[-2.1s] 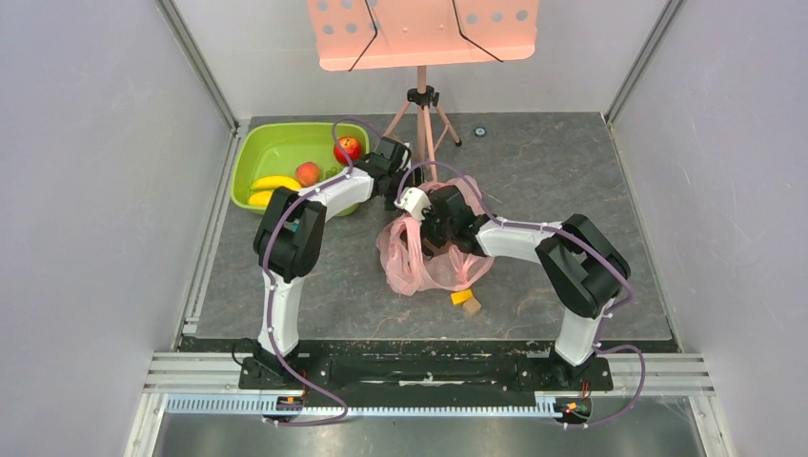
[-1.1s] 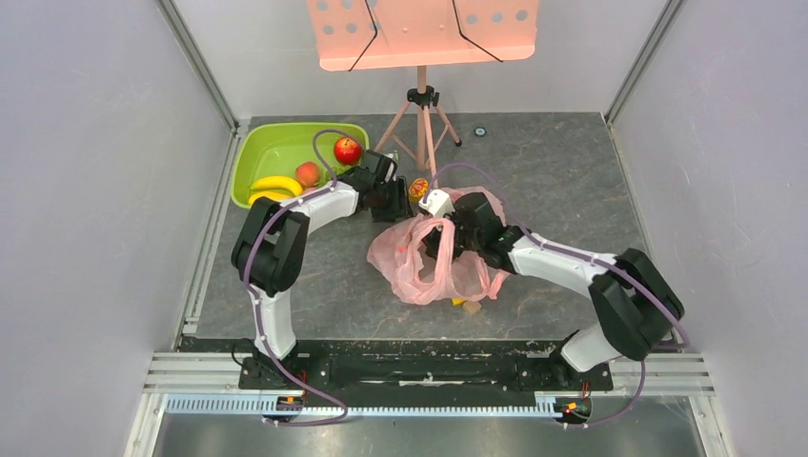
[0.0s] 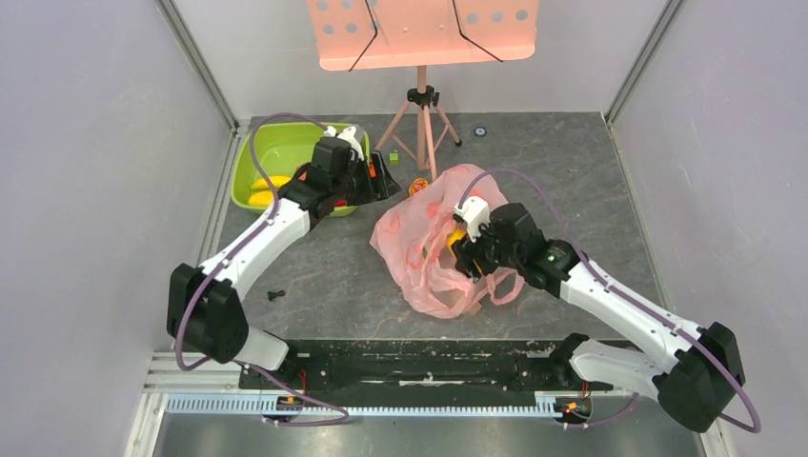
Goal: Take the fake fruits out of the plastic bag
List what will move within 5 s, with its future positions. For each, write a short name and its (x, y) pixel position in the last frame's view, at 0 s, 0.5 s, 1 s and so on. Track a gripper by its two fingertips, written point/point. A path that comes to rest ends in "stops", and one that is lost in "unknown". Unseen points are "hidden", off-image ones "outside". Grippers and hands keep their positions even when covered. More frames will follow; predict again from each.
yellow fake mango: (458, 245) (452, 251) (451, 251) (440, 240) (431, 235) (426, 238) (424, 237) (413, 227) (378, 197) (339, 159) (304, 149)
robot's left gripper: (375, 194)/(399, 189) (368, 200)/(393, 195) (379, 213)/(401, 204) (386, 224)/(400, 215) (404, 230)/(417, 223) (416, 235)/(429, 230) (422, 238)/(433, 233) (417, 234)/(429, 228) (364, 195)/(379, 183) (329, 157)/(342, 140) (289, 157)/(299, 137)
robot's right gripper: (457, 266)/(473, 247) (449, 270)/(465, 252) (447, 271)/(460, 251) (431, 261)/(443, 242) (421, 256)/(430, 239) (416, 261)/(424, 243) (415, 261)/(423, 243) (416, 265)/(429, 240) (427, 263)/(444, 234) (432, 266)/(451, 238) (435, 270)/(456, 241)

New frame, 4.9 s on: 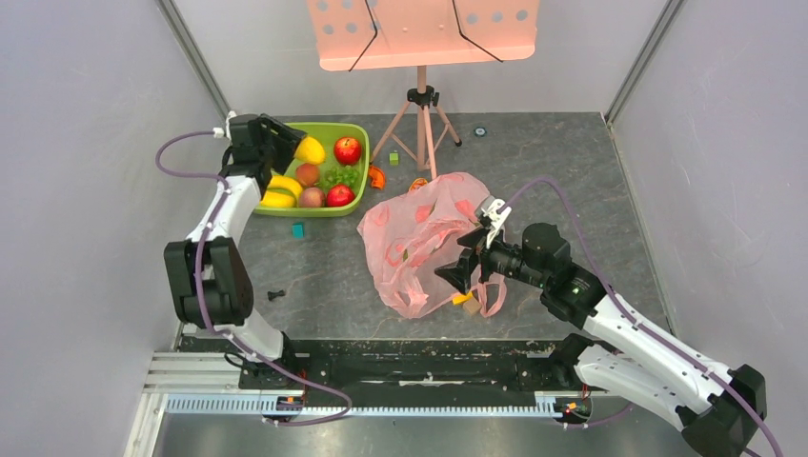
yellow fake mango: (307, 149) (282, 153) (282, 146) (291, 139) (288, 150) hidden hidden hidden hidden hidden (278, 164)
robot's left gripper: (294, 153)/(304, 134) (268, 159)/(277, 140) (265, 155)/(276, 137) (276, 135)/(293, 121) (274, 144)/(294, 136) (279, 154)/(300, 151) (273, 157)/(303, 155) (281, 144)/(313, 138) (298, 145)/(331, 133) (303, 189)/(335, 180) (311, 216)/(341, 210)
robot's right gripper: (435, 270)/(456, 241) (437, 273)/(458, 245) (439, 274)/(460, 245) (438, 275)/(460, 247) (438, 277)/(459, 249) (438, 277)/(459, 249) (438, 277)/(459, 248) (455, 256)/(485, 233) (479, 241)/(516, 229) (485, 221)/(517, 218) (483, 206)/(484, 205)

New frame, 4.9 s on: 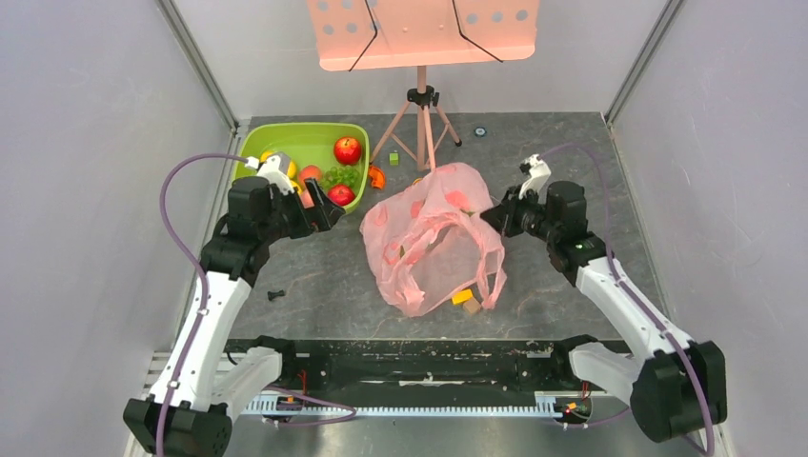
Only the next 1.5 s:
pink plastic bag: (434, 239) (472, 152) (481, 190) (493, 202)
robot's left gripper: (311, 217)/(342, 210) (308, 218)/(339, 212) (305, 227)/(336, 222) (299, 244)/(331, 239)
robot's right gripper: (482, 213)/(483, 212) (511, 178)/(511, 178) (506, 201)/(544, 194) (535, 220)/(577, 218)

